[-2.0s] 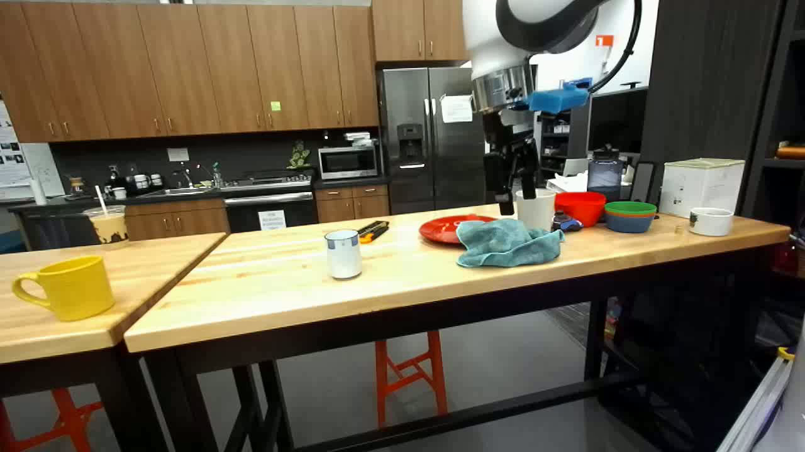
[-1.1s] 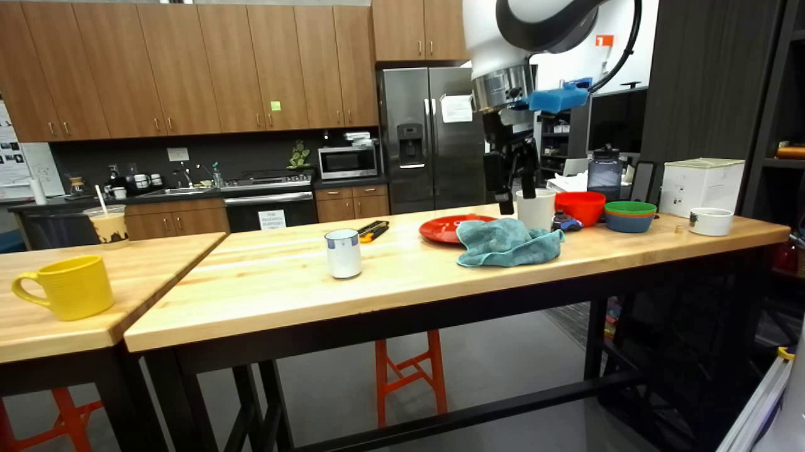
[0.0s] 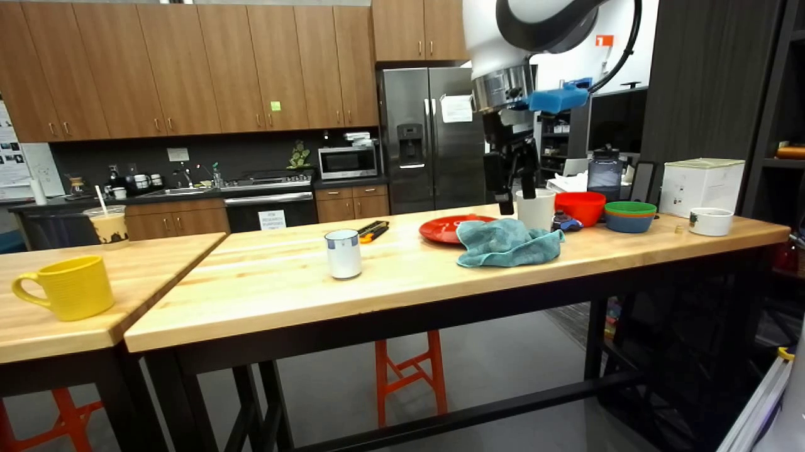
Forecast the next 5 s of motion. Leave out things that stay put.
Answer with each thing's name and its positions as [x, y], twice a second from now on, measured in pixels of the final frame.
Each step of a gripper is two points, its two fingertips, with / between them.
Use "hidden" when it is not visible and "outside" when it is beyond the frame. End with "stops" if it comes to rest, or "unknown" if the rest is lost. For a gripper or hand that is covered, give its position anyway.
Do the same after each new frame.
gripper: [529, 200]/[509, 214] [528, 200]/[508, 214] [523, 200]/[502, 214] [505, 199]/[491, 212] [477, 197]/[475, 209] [472, 193]/[477, 203] [480, 185]/[491, 194] [484, 180]/[499, 189] [497, 195]/[516, 206] [508, 212]/[530, 223] [523, 224]/[546, 234]

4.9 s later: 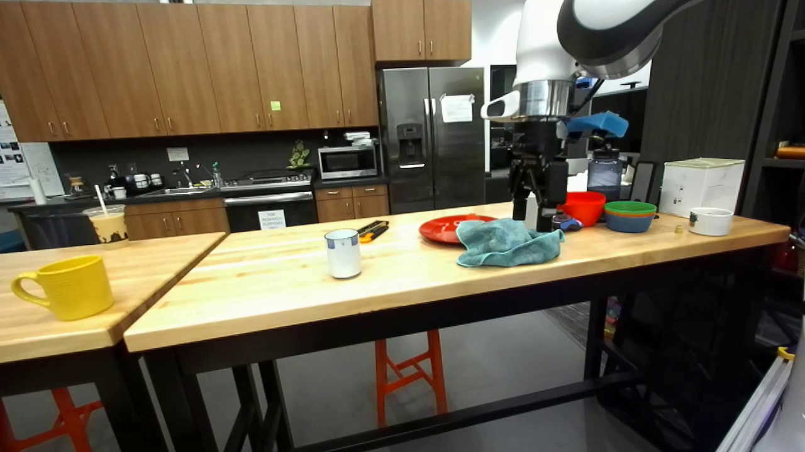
gripper: [519, 222]/[542, 232] [535, 233]/[560, 240] [539, 240]/[561, 246] [535, 242]/[552, 247] [533, 246]/[546, 249] [534, 247]/[545, 250] [534, 250]/[544, 252] [524, 243]/[530, 244] [517, 243]/[521, 244] [521, 246]/[522, 246] [520, 236]/[525, 239]

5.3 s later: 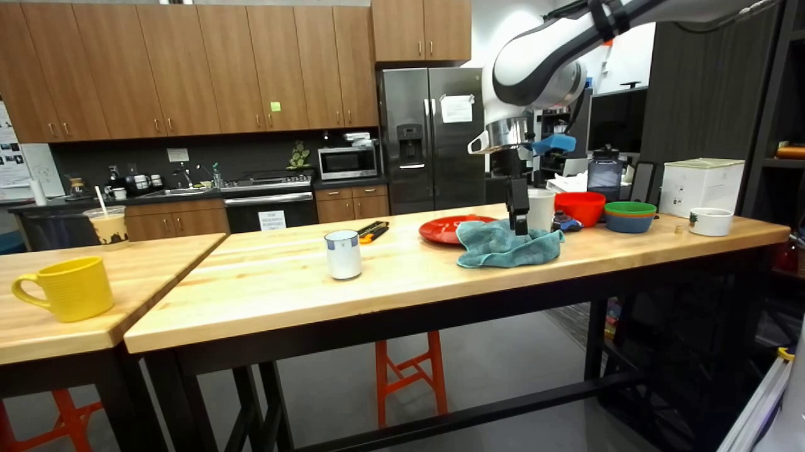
gripper: [516, 230]/[522, 235] [516, 234]/[524, 239] [518, 241]/[531, 246] [516, 243]/[535, 247] [521, 252]/[544, 256] [525, 256]/[550, 259] [528, 253]/[553, 254] [533, 251]/[558, 249] [535, 252]/[559, 246] [526, 248]/[548, 242] [522, 248]/[542, 242]

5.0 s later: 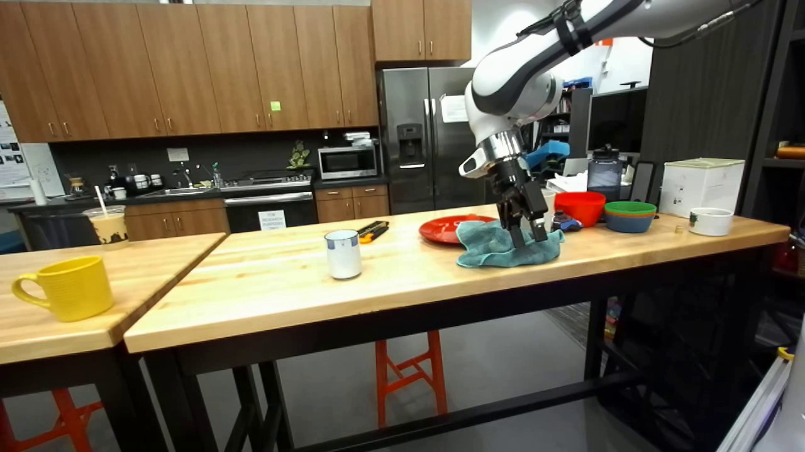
gripper: [522, 248]/[542, 242] [507, 244]/[526, 242] [494, 240]/[511, 241] [490, 240]/[509, 241] [491, 242]/[510, 245] [492, 245]/[512, 248] [494, 248]/[514, 252] [498, 251]/[519, 256] [501, 254]/[522, 258] [504, 257]/[525, 262] [506, 257]/[528, 262]

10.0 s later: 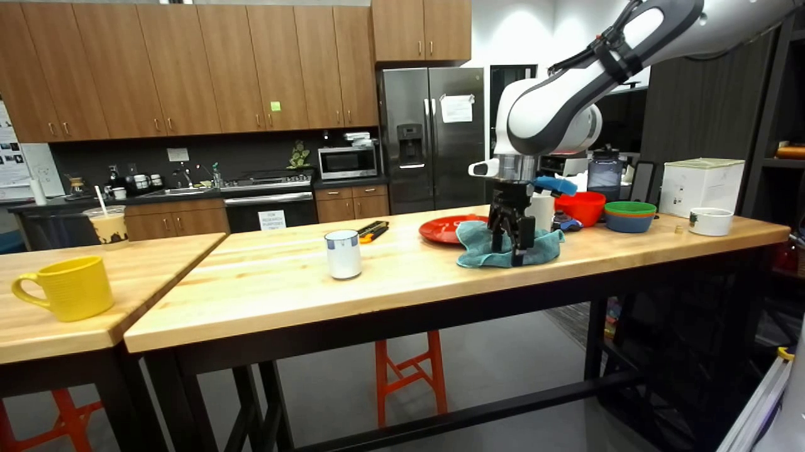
teal towel: [507, 244] [507, 244] [507, 245] [506, 247] [505, 246] [484, 232] [457, 213] [444, 209] [435, 206] [427, 202] [423, 200]
gripper: [497, 252]/[516, 266] [498, 256]/[519, 270] [503, 264]/[516, 272] [509, 270]/[511, 271] [508, 268]/[508, 268] [465, 200]/[465, 201] [434, 150]/[434, 150] [422, 145]/[422, 145] [412, 132]/[412, 132] [405, 124]/[405, 124] [408, 118]/[407, 118]

